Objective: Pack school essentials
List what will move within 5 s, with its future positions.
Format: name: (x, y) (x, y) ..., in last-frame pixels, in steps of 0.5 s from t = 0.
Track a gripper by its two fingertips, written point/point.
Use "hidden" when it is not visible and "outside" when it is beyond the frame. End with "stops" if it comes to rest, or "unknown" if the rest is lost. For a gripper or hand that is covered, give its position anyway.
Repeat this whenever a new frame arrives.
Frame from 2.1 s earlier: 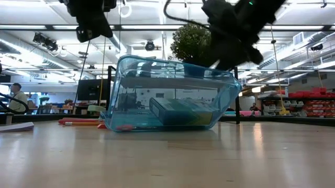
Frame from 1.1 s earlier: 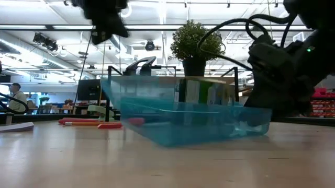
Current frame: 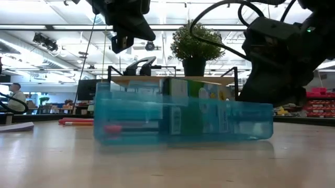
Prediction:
translucent blue pencil case: (183, 115) (186, 112) (187, 120) stops
robot's left gripper: (154, 38)/(154, 38) (84, 70)/(83, 70) (55, 82)/(55, 81) (52, 102)/(51, 101) (58, 109)/(57, 108) (28, 93)/(21, 89) (28, 108)/(9, 102) outside outside outside (35, 6)/outside
robot's right gripper: (237, 108)/(244, 115) (241, 111)/(250, 119) (249, 109)/(258, 119) (257, 90)/(264, 103) (264, 26)/(268, 41) (270, 1)/(274, 12) (269, 1)/(273, 11) outside/(280, 9) outside/(288, 7) outside/(284, 7) outside/(286, 6)

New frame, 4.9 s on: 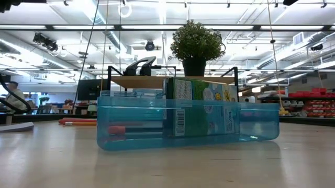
pale lavender sticky note pad: (14, 127) (14, 127) (14, 127) (14, 127) (14, 127) (14, 127) (14, 127) (36, 101) (72, 58) (109, 15) (128, 21)
robot's left gripper: outside (23, 14)/(27, 4) (10, 7)/outside (2, 43)/outside outside outside outside (1, 129)/outside (3, 96)/(3, 96) outside outside
robot's right gripper: outside/(286, 6) outside/(297, 8) outside outside outside outside outside outside outside outside outside

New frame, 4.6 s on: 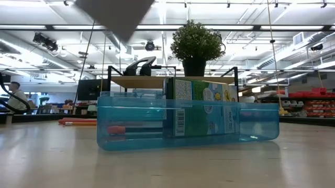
pale lavender sticky note pad: (116, 6) (131, 25) (145, 44) (156, 61) (153, 76) (149, 90) (142, 111) (133, 133) stops
robot's left gripper: outside outside outside (136, 47)/(136, 47) (106, 32)/(104, 31) (134, 85)/(129, 86) (127, 88)/(102, 90) (116, 72)/(90, 70) outside outside outside

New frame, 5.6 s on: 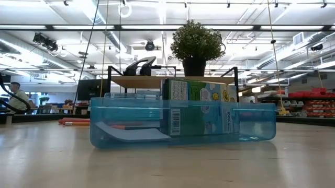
light purple pen: hidden hidden hidden (192, 31) (198, 67) (195, 136) stops
robot's left gripper: outside outside outside outside outside outside (103, 5)/outside (83, 69)/(83, 65) (71, 100)/(72, 99) (80, 106)/(84, 103) (74, 120)/(74, 120)
robot's right gripper: outside outside (290, 15)/(285, 19) (189, 27)/(187, 31) (195, 49)/(191, 52) (193, 48)/(184, 56) outside/(183, 0) outside outside outside outside

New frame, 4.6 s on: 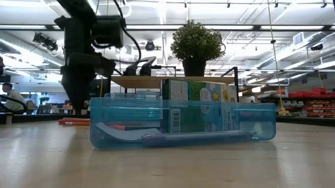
yellow-orange wooden pencil: (96, 124) (96, 124) (96, 124) (96, 124) (104, 116) (130, 87) (159, 58) (162, 56) (158, 80) (159, 93) (160, 105)
robot's left gripper: (77, 110)/(80, 108) (74, 121)/(74, 122) (78, 121)/(78, 122) (75, 128)/(75, 128) (82, 119)/(82, 119) (111, 90)/(111, 90) (133, 61)/(133, 60) (127, 63)/(127, 61) (123, 84)/(124, 81) (125, 86)/(127, 79) (129, 86)/(132, 72)

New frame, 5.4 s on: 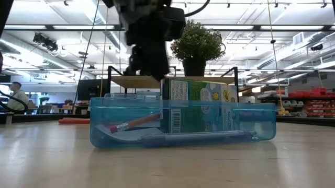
red-orange marker: (121, 125) (121, 125) (121, 125) (121, 125) (121, 125) (121, 125) (121, 125) (121, 125) (121, 125) (117, 125) (110, 125)
robot's left gripper: (163, 82)/(166, 73) (153, 38)/(155, 32) (97, 73)/(93, 67) (88, 96)/(83, 90) (97, 103)/(94, 102) (102, 118)/(96, 120) (106, 127)/(103, 129) (110, 126)/(109, 127) (109, 127)/(108, 127) (105, 128)/(105, 128) (86, 125)/(86, 124)

